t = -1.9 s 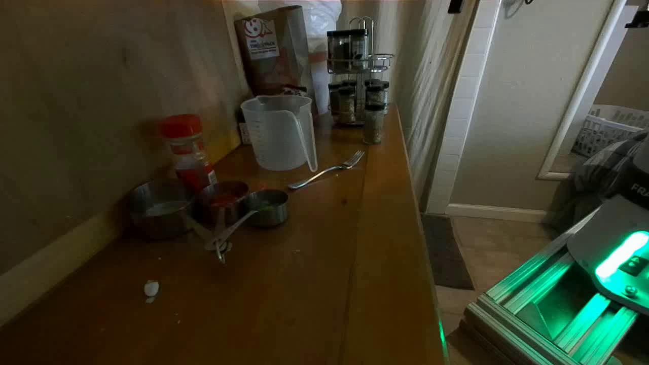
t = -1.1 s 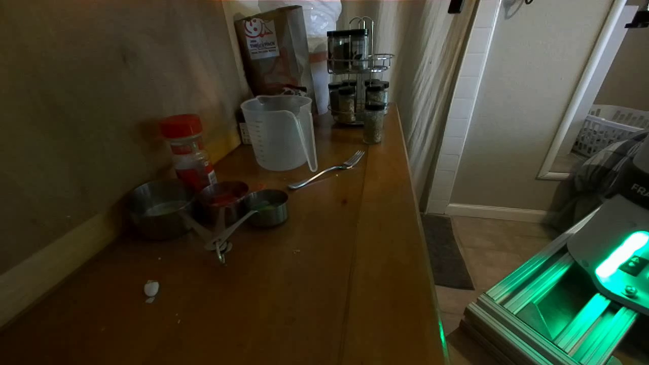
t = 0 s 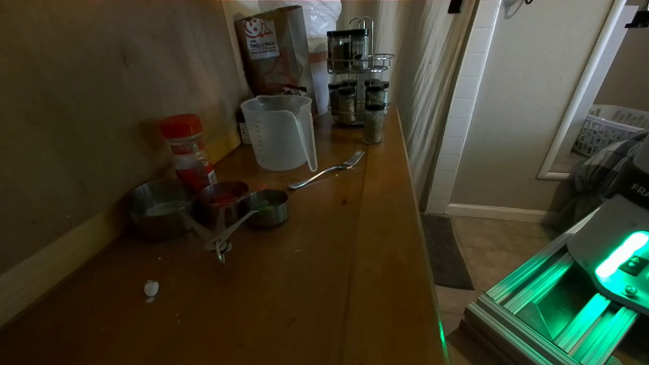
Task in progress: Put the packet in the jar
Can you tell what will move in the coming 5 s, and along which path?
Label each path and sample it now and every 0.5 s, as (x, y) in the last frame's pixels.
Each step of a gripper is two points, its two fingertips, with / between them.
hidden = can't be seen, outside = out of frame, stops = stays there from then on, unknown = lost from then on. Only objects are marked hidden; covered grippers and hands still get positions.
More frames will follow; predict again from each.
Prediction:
gripper: (453, 12)/outside (448, 7)/outside (423, 1)/outside (374, 37)/(350, 33) (376, 34)/(352, 29) (353, 39)/(324, 33) (320, 63)/(289, 57) (320, 61)/(289, 56) (307, 74)/(277, 69) (291, 86)/(260, 82) (290, 89)/(259, 85)

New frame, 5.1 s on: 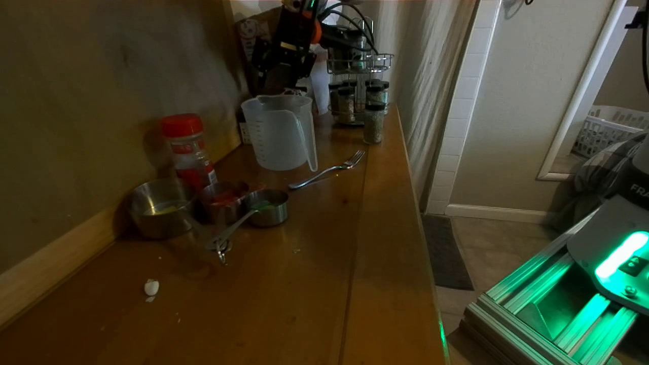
small printed snack packet: (291, 104) (288, 105) (294, 87) (301, 68) (291, 51) (275, 58) (276, 61) (279, 63) (281, 64) (287, 71) (287, 118)
gripper: (288, 90)/(260, 86) (282, 97)/(270, 95) (283, 90)/(277, 89) (297, 66)/(291, 65) (288, 47)/(281, 47) (266, 57)/(258, 56) (270, 63)/(262, 62) (270, 63)/(263, 62) (270, 63)/(263, 62) (278, 69)/(271, 69) (297, 71)/(280, 71)

